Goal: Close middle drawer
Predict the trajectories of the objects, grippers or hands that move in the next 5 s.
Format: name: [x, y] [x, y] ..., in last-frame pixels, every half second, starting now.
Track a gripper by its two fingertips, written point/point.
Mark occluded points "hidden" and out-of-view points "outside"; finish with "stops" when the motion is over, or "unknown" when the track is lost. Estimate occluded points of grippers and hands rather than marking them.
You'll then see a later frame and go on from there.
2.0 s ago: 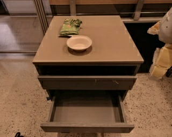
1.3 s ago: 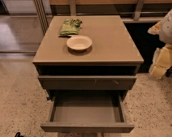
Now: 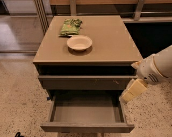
robot gripper: [132, 65]/[121, 101] [128, 71]/[120, 95] [123, 79]/[121, 85] [122, 80]/[121, 84] [115, 90]/[114, 92] [105, 103]/[105, 105] [99, 112]/[99, 114] [99, 112]/[98, 114] [98, 112]/[98, 114] [102, 120]/[102, 122] [103, 124]/[103, 126]

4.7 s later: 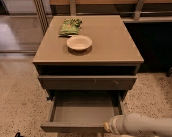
gray drawer: [87, 112] [87, 111] [87, 111] [87, 108] [87, 107] [87, 105] [87, 103] stops
robot gripper: [103, 123]/[103, 124] [103, 125]/[103, 126] [102, 125]/[102, 126] [102, 123]/[101, 124] [101, 120]/[101, 122] [101, 116]/[100, 118] [100, 113]/[100, 115] [101, 106]/[101, 108] [101, 104]/[100, 106] [100, 106]/[100, 107] [100, 115]/[99, 117]

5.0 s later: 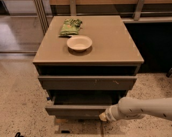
gray drawer: [87, 103] [87, 103] [87, 102] [87, 101] [87, 100] [87, 99] stops
robot gripper: [100, 115]/[99, 117] [103, 116]/[103, 118] [106, 113]/[105, 115] [107, 109]/[107, 110] [110, 104]/[109, 106] [109, 102]/[109, 104] [109, 103]/[108, 105] [108, 105]/[108, 107] [108, 105]/[108, 106] [109, 103]/[109, 104] [110, 100]/[110, 102]

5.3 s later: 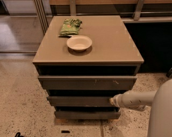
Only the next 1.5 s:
robot gripper: [110, 99]/[110, 101] [110, 97]/[110, 99] [109, 104]/[109, 106] [107, 111]/[107, 113]

